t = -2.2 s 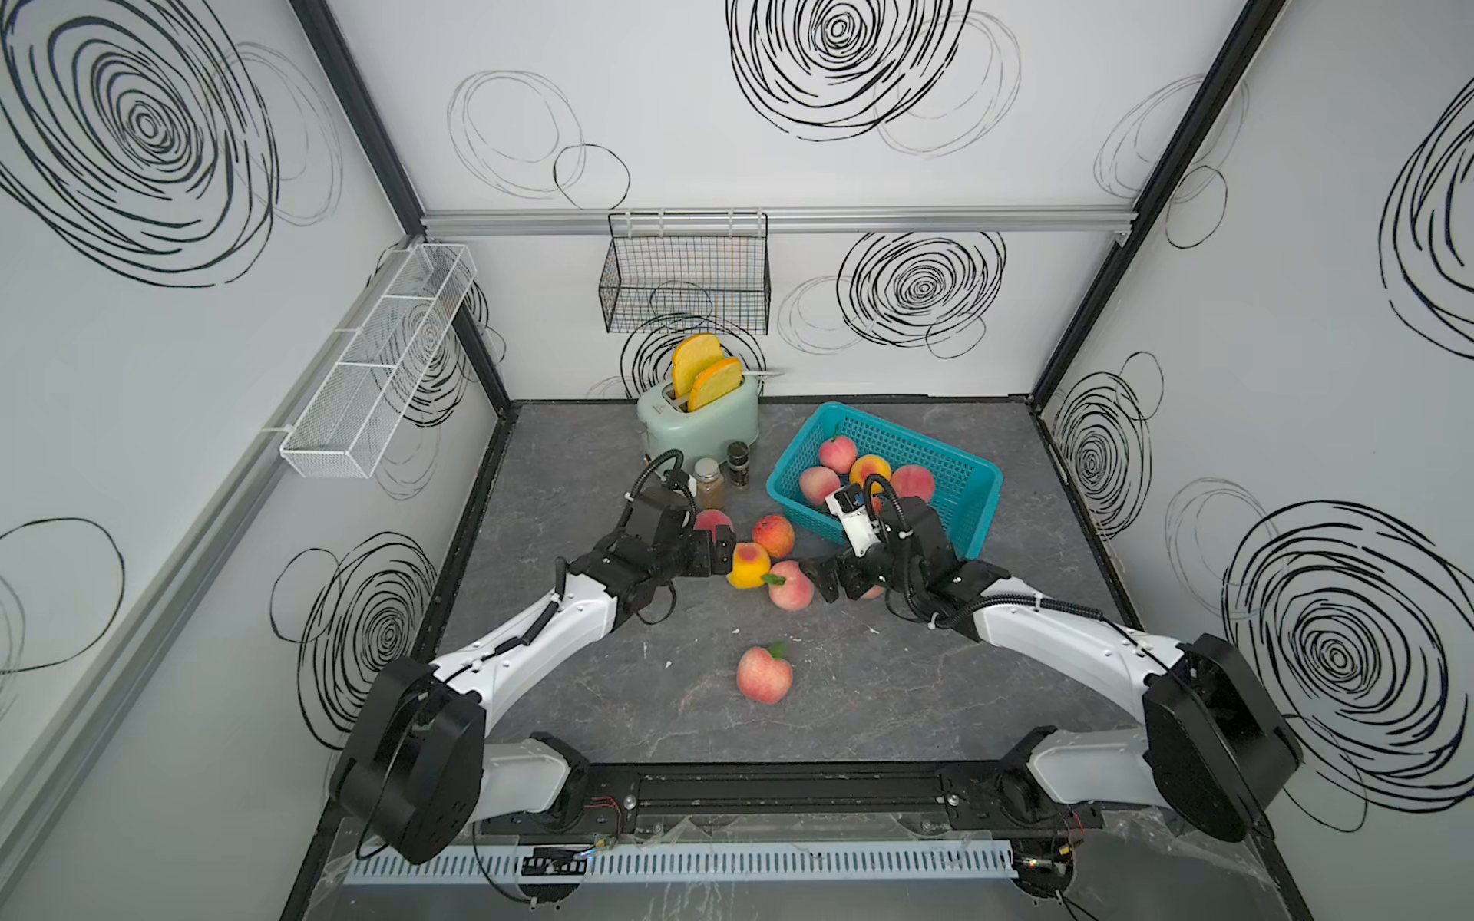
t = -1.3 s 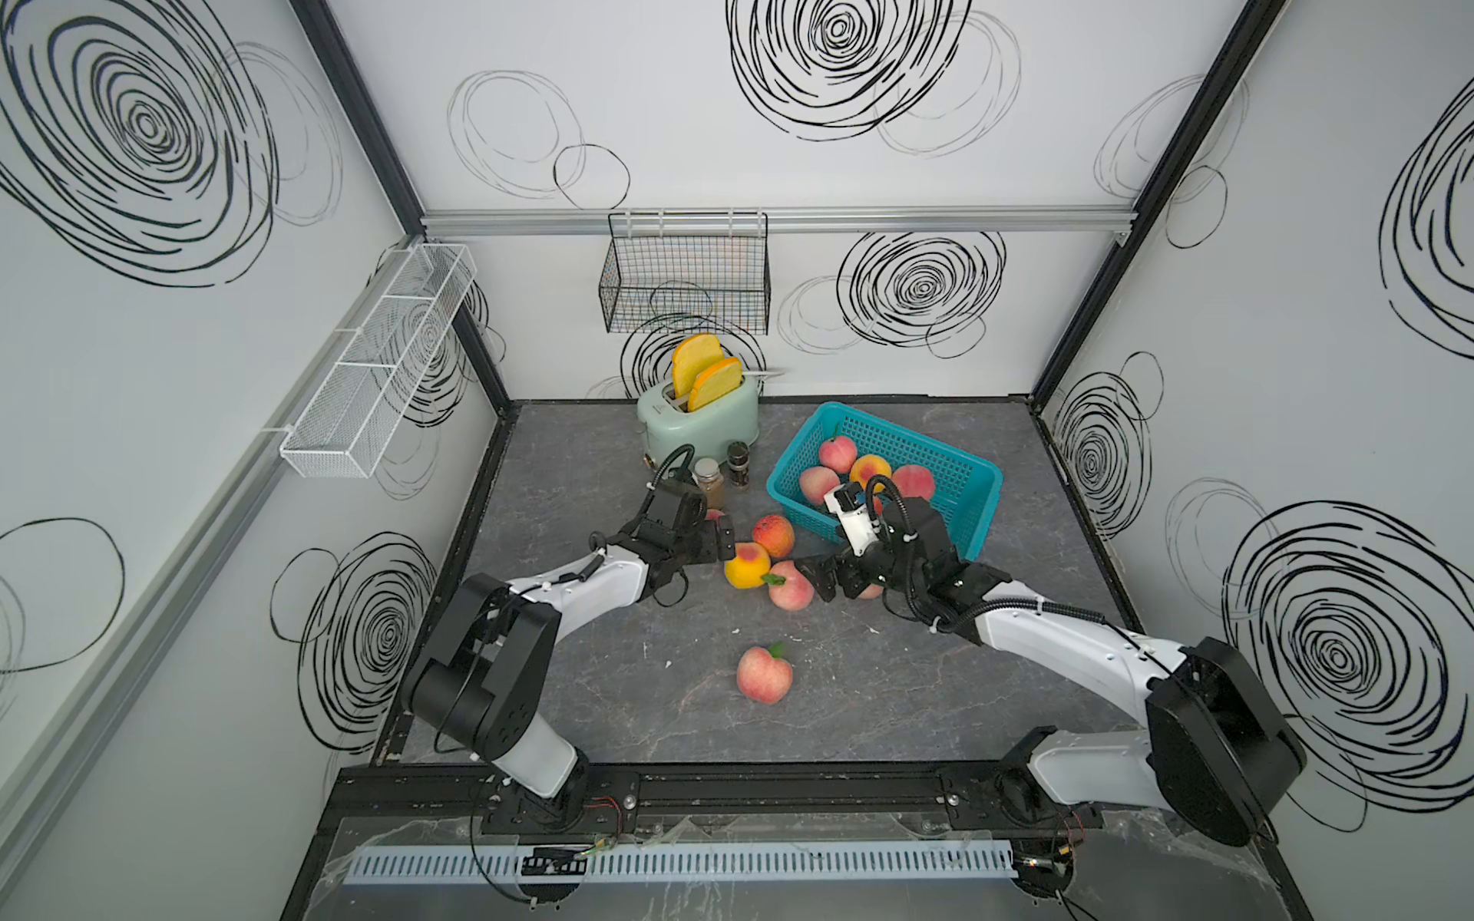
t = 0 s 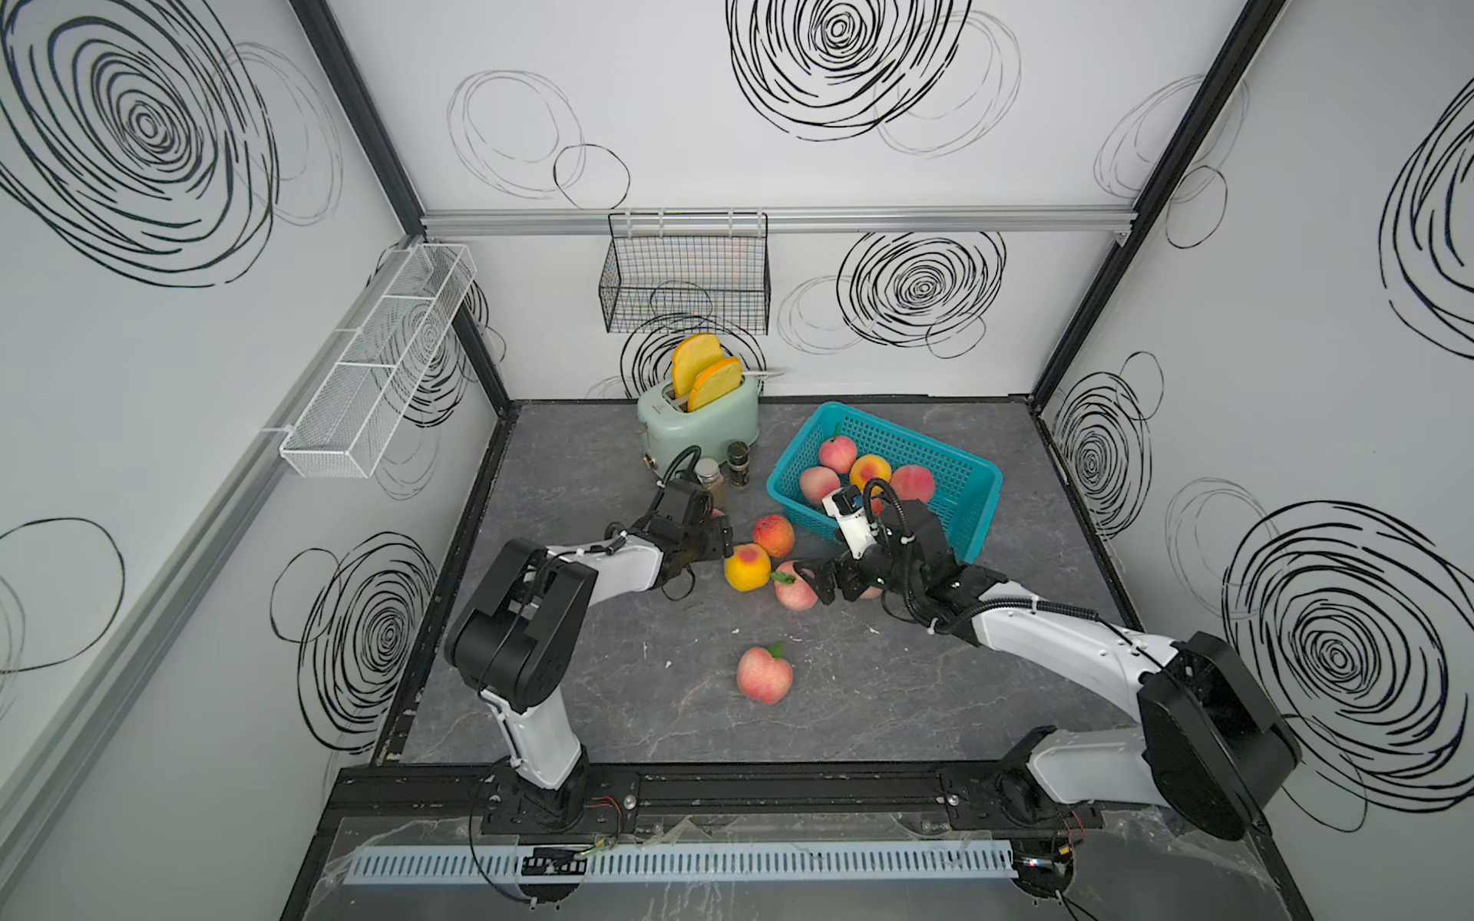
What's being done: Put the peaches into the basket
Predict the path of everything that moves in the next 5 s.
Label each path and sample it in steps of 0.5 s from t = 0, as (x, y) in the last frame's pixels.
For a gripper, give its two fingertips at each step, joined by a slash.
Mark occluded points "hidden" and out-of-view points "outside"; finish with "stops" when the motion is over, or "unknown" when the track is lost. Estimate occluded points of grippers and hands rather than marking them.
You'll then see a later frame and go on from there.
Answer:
pink peach: (712, 527) (712, 527) (714, 513) (737, 537) (759, 568) (777, 575) (783, 571) (783, 569) (801, 550) (841, 518) (878, 503)
left gripper: (730, 546)/(721, 513) (730, 546)/(721, 513) (732, 537)/(727, 506) (755, 563)/(755, 539) (775, 586)/(775, 568) (791, 594)/(791, 577) (797, 589)/(797, 573) (799, 587)/(797, 571) (790, 578)/(785, 562) (786, 556)/(780, 539) (796, 548)/(788, 531)
right gripper: (795, 566)/(827, 603) (795, 566)/(827, 603) (795, 567)/(829, 604) (786, 582)/(824, 619) (769, 599)/(814, 638) (767, 601)/(809, 638) (769, 592)/(806, 631) (774, 583)/(801, 612) (783, 566)/(813, 594) (822, 532)/(849, 560) (858, 513)/(883, 540)

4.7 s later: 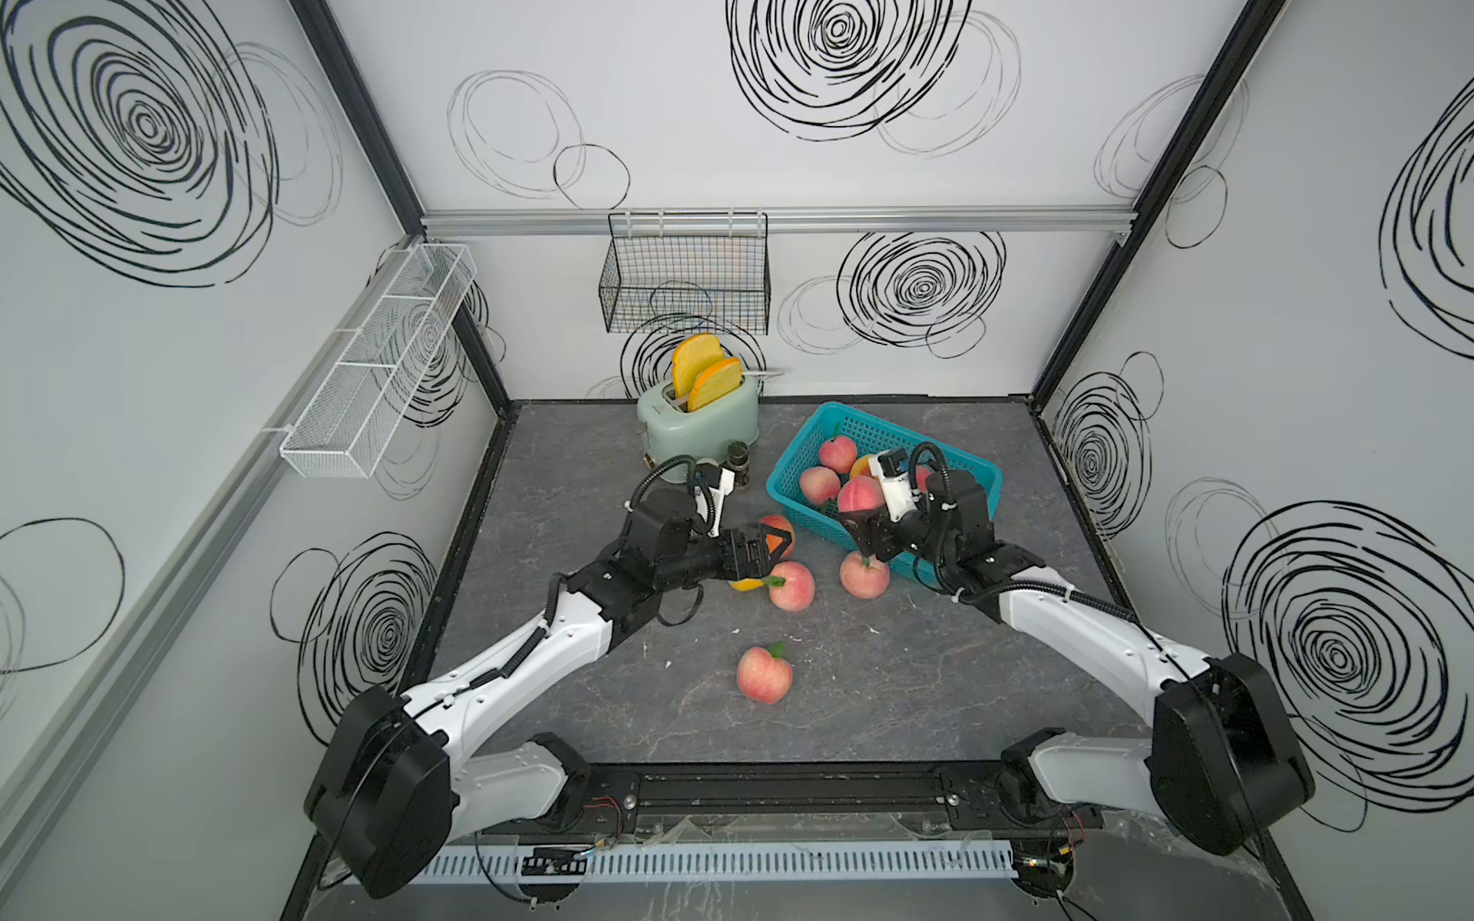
pink peach: (861, 502) (890, 503) (911, 506) (908, 510) (907, 514) (914, 530) (921, 547) hidden hidden hidden hidden
left gripper: (790, 548)/(783, 532) (800, 548)/(792, 531) (808, 548)/(799, 530) (807, 547)/(798, 529) (805, 546)/(796, 527) (800, 546)/(789, 526) (795, 548)/(785, 529) (786, 585)/(789, 560) (780, 637)/(793, 604) (775, 677)/(795, 639) (773, 689)/(793, 649)
right gripper: (841, 516)/(868, 543) (869, 511)/(893, 538) (891, 507)/(911, 535) (887, 510)/(907, 537) (884, 511)/(903, 539) (883, 510)/(901, 540) (888, 505)/(912, 541) (860, 522)/(887, 559) (837, 549)/(865, 587) (830, 581)/(861, 620) (827, 596)/(860, 635)

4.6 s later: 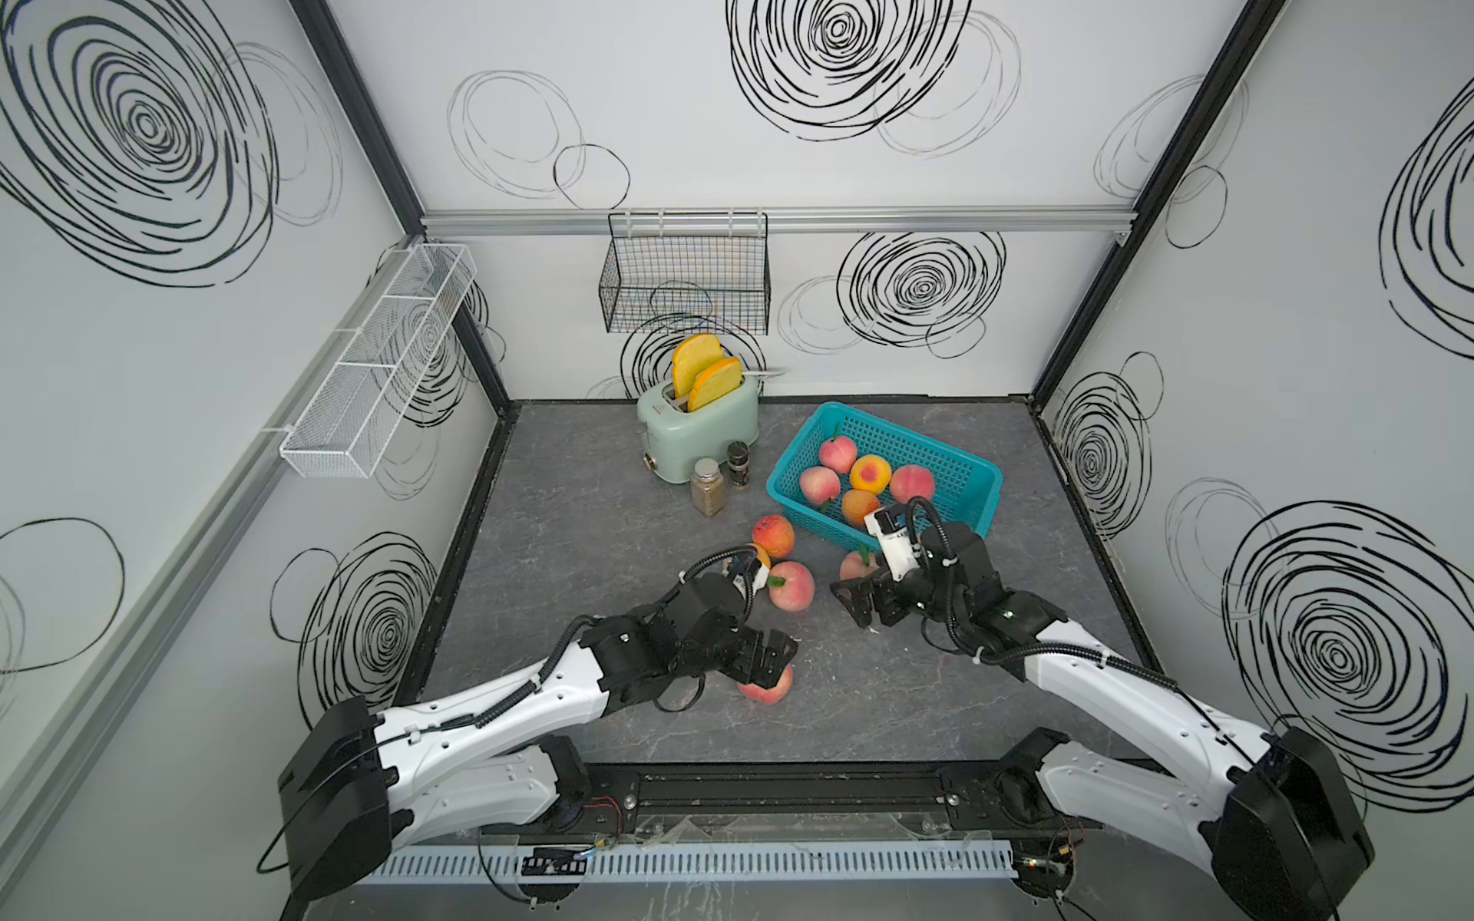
pink peach with green leaf: (765, 675) (765, 675) (765, 675) (765, 675) (766, 669) (767, 661) (765, 637) (769, 612) (781, 595) (790, 589) (794, 589)
left gripper: (774, 684)/(795, 645) (773, 690)/(793, 650) (772, 696)/(791, 655) (771, 702)/(790, 661) (770, 694)/(786, 654) (767, 684)/(783, 647) (770, 648)/(778, 620) (776, 617)/(780, 595) (787, 595)/(790, 577) (795, 589)/(797, 572) (798, 589)/(801, 573)
right gripper: (829, 587)/(861, 626) (827, 599)/(860, 638) (825, 610)/(858, 649) (822, 622)/(857, 661) (822, 622)/(857, 661) (822, 622)/(857, 661) (817, 620)/(855, 661) (807, 625)/(850, 665) (792, 624)/(838, 662) (778, 613)/(825, 650) (775, 605)/(819, 641)

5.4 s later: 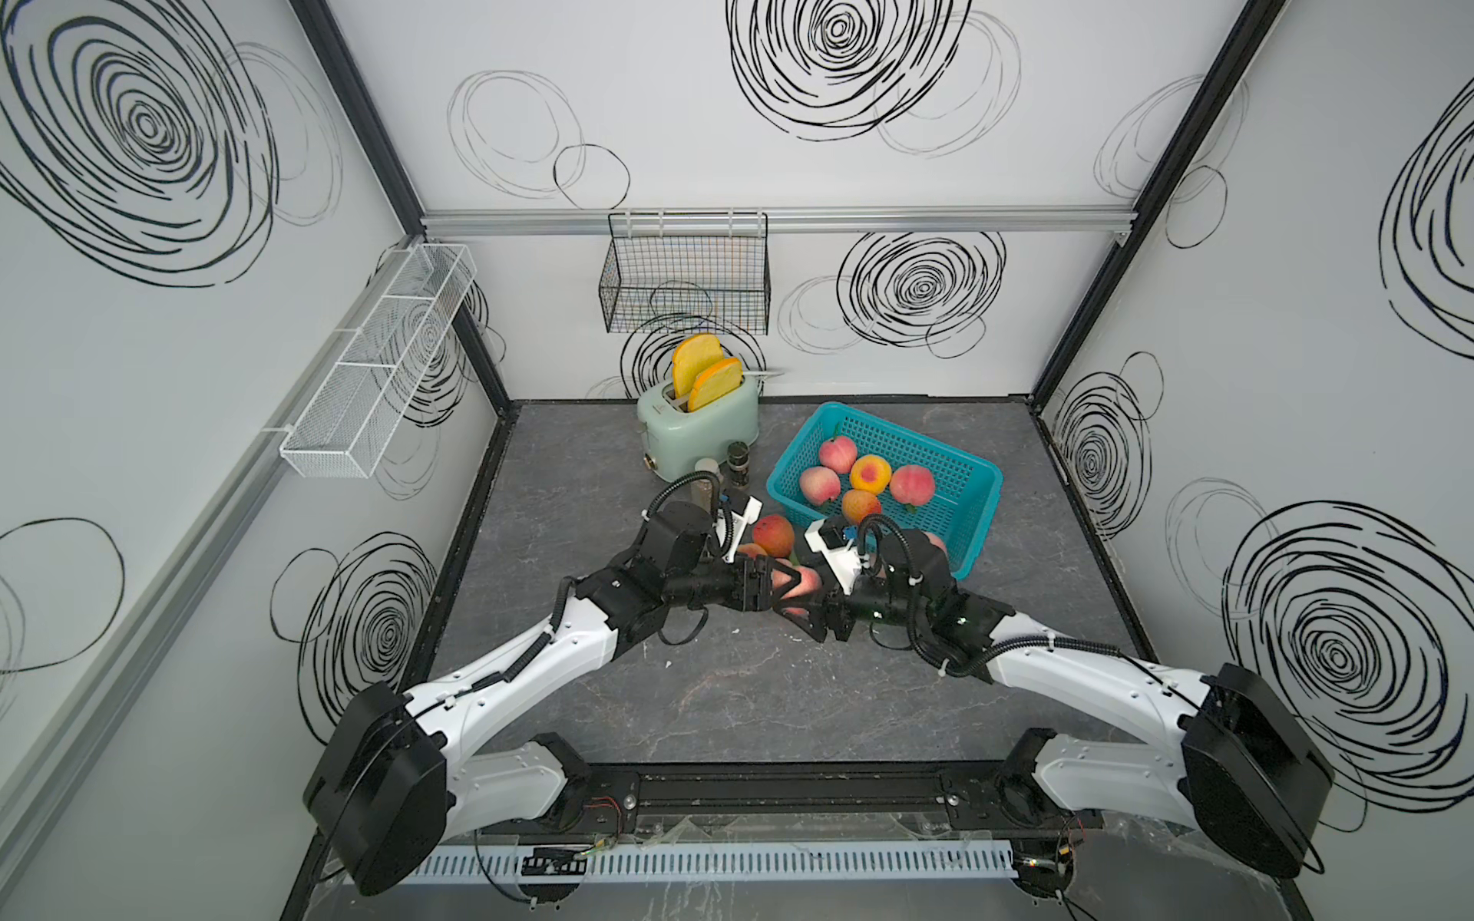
pink peach with green leaf: (795, 589) (809, 566) (836, 531) (879, 487) (928, 453) (937, 461) (944, 471) (946, 482) (944, 489) stops
left gripper: (799, 589)/(801, 573) (796, 581)/(793, 565) (787, 572)/(783, 555) (780, 564)/(778, 546) (786, 558)/(781, 540) stops
right gripper: (778, 601)/(813, 629) (792, 580)/(825, 607) (816, 542)/(847, 570) (858, 493)/(884, 523) (907, 455)/(927, 484) (917, 460)/(932, 488) (923, 468)/(936, 497) (924, 477)/(936, 506) (921, 481)/(933, 510) stops

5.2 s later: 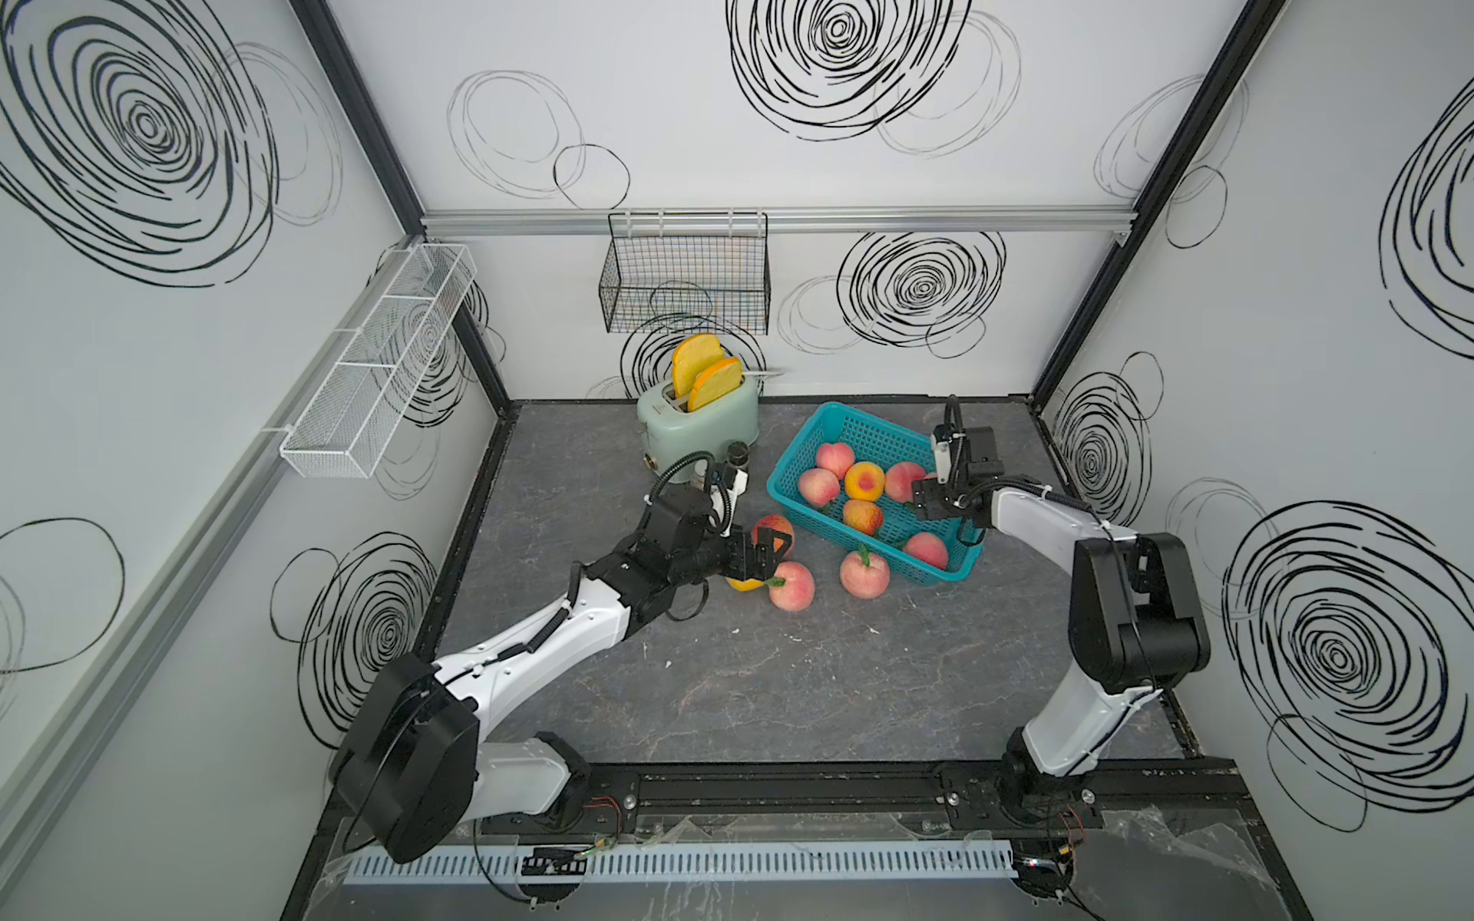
left gripper: (790, 548)/(783, 530) (789, 549)/(782, 531) (784, 556)/(779, 536) (774, 570)/(772, 546) (764, 579)/(763, 548) (759, 588)/(760, 548) (760, 588)/(764, 548) (761, 585)/(765, 548) stops
right gripper: (914, 486)/(928, 518) (912, 485)/(926, 519) (904, 485)/(921, 519) (865, 504)/(887, 539) (839, 525)/(866, 561) (821, 542)/(849, 579) (810, 549)/(840, 586) (807, 553)/(837, 589) stops

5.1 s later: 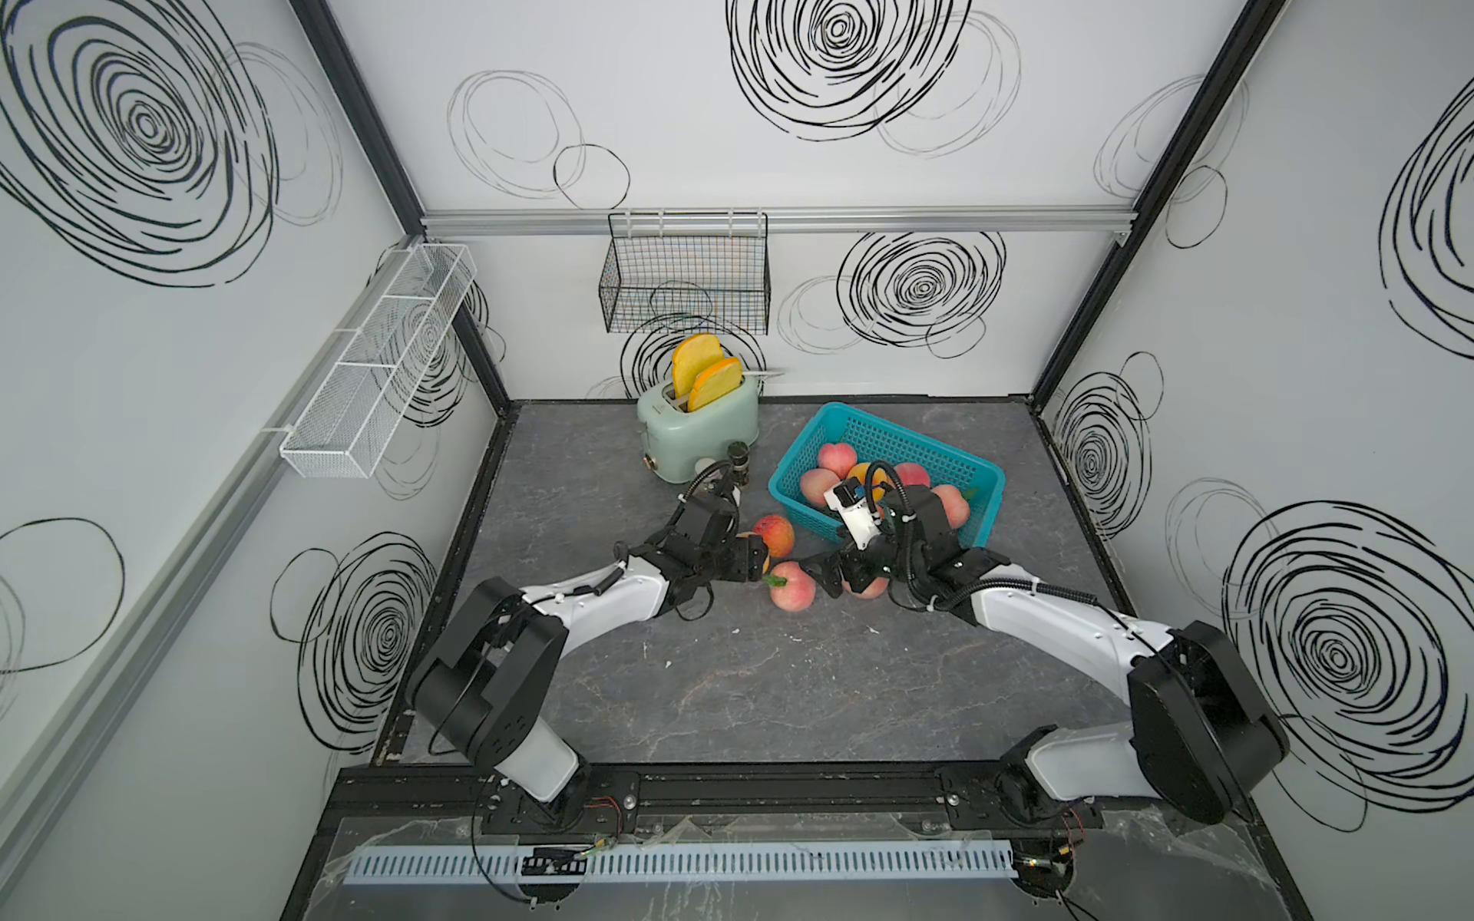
yellow peach: (746, 555) (749, 560) (767, 573) (777, 573) (781, 571) (785, 571) (785, 571) (789, 569) (815, 538) (843, 497) (848, 466)
left gripper: (760, 573)/(765, 539) (763, 574)/(767, 548) (780, 579)/(782, 562) (789, 578)/(790, 562) (792, 578)/(792, 562) (796, 578)/(798, 562) (797, 578)/(799, 562) (797, 581)/(796, 560) (790, 576)/(788, 556) (788, 572)/(785, 555) (789, 556)/(784, 538)
right gripper: (804, 560)/(834, 596) (800, 564)/(833, 601) (787, 580)/(828, 616) (778, 592)/(822, 626) (770, 598)/(816, 631) (771, 593)/(813, 627) (773, 587)/(810, 618) (776, 583)/(810, 611) (798, 549)/(831, 578) (823, 503)/(852, 533) (827, 468)/(853, 497)

